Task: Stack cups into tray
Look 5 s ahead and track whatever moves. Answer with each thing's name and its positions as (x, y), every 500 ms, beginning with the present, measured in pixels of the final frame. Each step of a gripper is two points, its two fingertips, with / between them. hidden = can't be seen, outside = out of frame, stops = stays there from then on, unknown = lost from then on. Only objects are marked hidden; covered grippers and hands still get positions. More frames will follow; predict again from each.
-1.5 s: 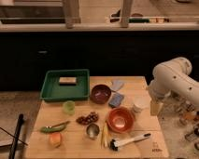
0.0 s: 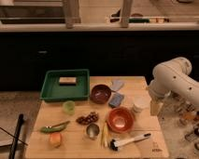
robot's right gripper: (153, 115)/(148, 92) (148, 116)/(141, 94) (147, 116)/(138, 94) (147, 116)/(136, 95) (148, 117)/(136, 96) (149, 118)/(136, 98) (148, 118)/(134, 99) (141, 118)/(124, 100) (134, 119)/(116, 102) (130, 120)/(112, 103) (124, 120)/(106, 103)

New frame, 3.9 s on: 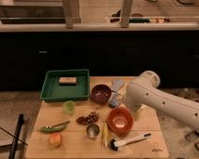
robot's right gripper: (135, 118)/(117, 102) (131, 119)/(113, 103) (125, 120)/(107, 103) (120, 122)/(103, 104) (117, 124)/(99, 107) (119, 124)/(100, 108) (120, 128)/(101, 113) (120, 132)/(101, 118) (119, 136)/(100, 122) (117, 138)/(98, 125) (116, 138)/(97, 125)

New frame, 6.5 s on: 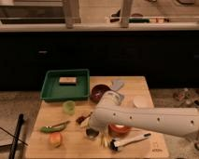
small metal cup: (92, 132) (92, 132) (90, 133) (89, 130) (89, 128) (88, 125) (88, 122) (88, 118) (89, 114) (89, 110) (89, 104)
robot's right gripper: (104, 135)/(81, 129) (101, 136)/(77, 131) (96, 134)/(84, 132) (92, 132)/(91, 132) (92, 129)/(91, 129) (92, 124)/(91, 124) (91, 122)/(85, 121) (87, 118)/(84, 118) (86, 114)/(82, 114) (87, 108)/(84, 107) (87, 103)/(84, 103)

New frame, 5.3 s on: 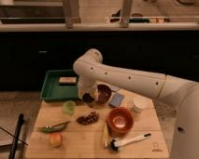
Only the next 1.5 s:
small metal cup: (89, 100) (92, 98) (85, 96) (77, 95)
robot's right gripper: (88, 100)/(85, 99) (90, 98)/(88, 97) (83, 97)/(80, 96) (78, 94)/(75, 94)

